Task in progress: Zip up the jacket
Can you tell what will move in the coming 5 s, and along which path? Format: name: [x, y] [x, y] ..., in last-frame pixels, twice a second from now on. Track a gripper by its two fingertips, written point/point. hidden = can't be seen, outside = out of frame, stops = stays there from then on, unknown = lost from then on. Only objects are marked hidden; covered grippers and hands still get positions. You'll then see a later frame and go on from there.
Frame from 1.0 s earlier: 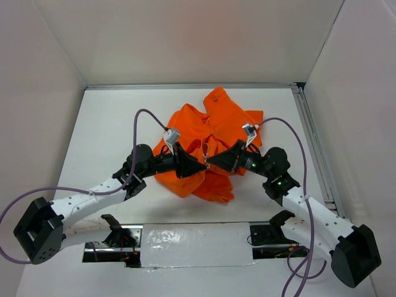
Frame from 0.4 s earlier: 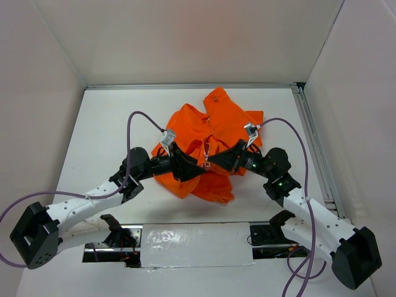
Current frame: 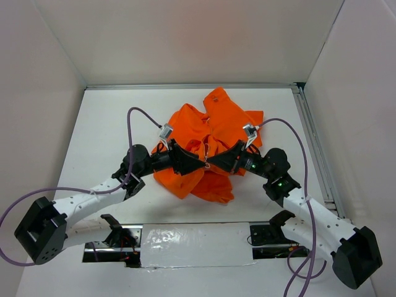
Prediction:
robot's left gripper: [201, 158]/[205, 162] [202, 158]/[202, 158] [199, 167]/[199, 167] [200, 168]/[200, 168] [202, 161]/[202, 161] [202, 161]/[202, 161] [201, 160]/[201, 160] [201, 159]/[201, 159] [200, 160]/[200, 160] [201, 166]/[201, 166] [195, 179]/[195, 179]
robot's right gripper: [207, 158]/[207, 158] [208, 158]/[208, 158] [206, 162]/[206, 162] [205, 166]/[209, 163] [205, 173]/[214, 169] [198, 177]/[206, 174] [197, 169]/[203, 167] [200, 167]/[202, 166] [201, 166]/[201, 166] [203, 160]/[203, 160] [203, 153]/[203, 153]

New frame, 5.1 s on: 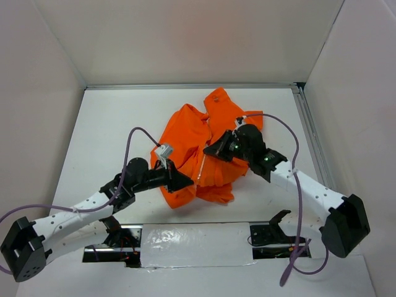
orange jacket: [206, 148] [204, 156] [202, 158] [202, 158] [202, 158] [201, 154] [204, 135] [214, 124] [205, 155] [208, 140] [209, 136]
robot's left gripper: [193, 182]/[193, 182] [182, 204]/[182, 204] [180, 209]/[183, 213] [173, 143]/[190, 143] [160, 137]/[177, 136] [177, 133]/[177, 133] [160, 92]/[160, 92] [119, 93]/[119, 93] [154, 118]/[171, 116] [156, 130]/[171, 127] [159, 146]/[174, 144]
robot's right gripper: [205, 149]/[205, 149] [214, 101]/[214, 101] [205, 96]/[211, 99] [246, 112]/[263, 119] [255, 132]/[272, 140] [254, 135]/[254, 135] [282, 98]/[282, 98] [329, 96]/[329, 96] [255, 122]/[274, 129] [247, 123]/[264, 130] [244, 136]/[261, 145]

